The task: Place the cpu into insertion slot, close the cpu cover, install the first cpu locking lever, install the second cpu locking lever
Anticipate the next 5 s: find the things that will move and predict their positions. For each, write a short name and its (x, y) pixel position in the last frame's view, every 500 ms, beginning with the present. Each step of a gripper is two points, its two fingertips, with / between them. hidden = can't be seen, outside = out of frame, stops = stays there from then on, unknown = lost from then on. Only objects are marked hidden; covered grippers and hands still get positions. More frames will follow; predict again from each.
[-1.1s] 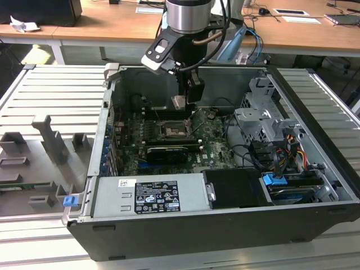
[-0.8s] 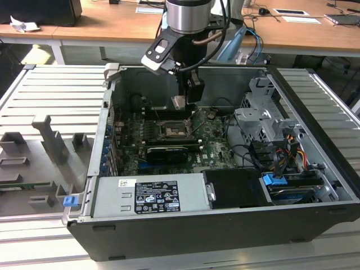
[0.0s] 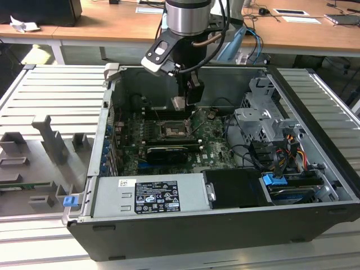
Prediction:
silver square CPU: (181, 103) (181, 105) (180, 107) (179, 109) (179, 111) (179, 112) (178, 113) (178, 114) stops
gripper: (189, 112)/(183, 100) (188, 113)/(183, 101) (188, 114)/(182, 102) (188, 115)/(182, 103) (185, 120)/(181, 108) (185, 122)/(181, 109) (185, 123)/(181, 110) (185, 123)/(181, 111) stops

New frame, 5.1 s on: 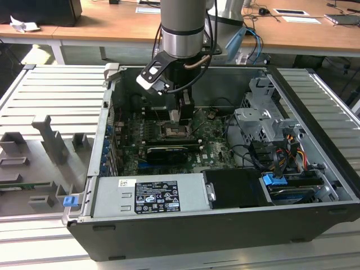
silver square CPU: (178, 116) (177, 118) (177, 119) (177, 121) (177, 123) (176, 124) stops
gripper: (183, 126)/(180, 114) (182, 130)/(180, 117) (182, 132)/(180, 119) (181, 132)/(179, 120) (181, 133)/(179, 120) (180, 134)/(179, 121) (180, 134)/(178, 122) stops

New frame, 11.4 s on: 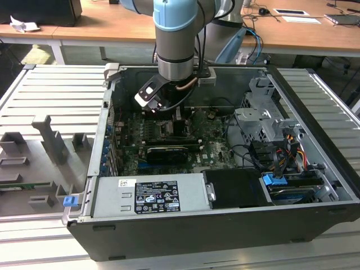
gripper: (178, 137)/(176, 125) (177, 137)/(176, 125) (177, 137)/(176, 125) (177, 138)/(176, 125) (177, 138)/(176, 124) (178, 136)/(176, 123) (177, 134)/(176, 122) (177, 131)/(176, 126) (177, 128)/(177, 128) stops

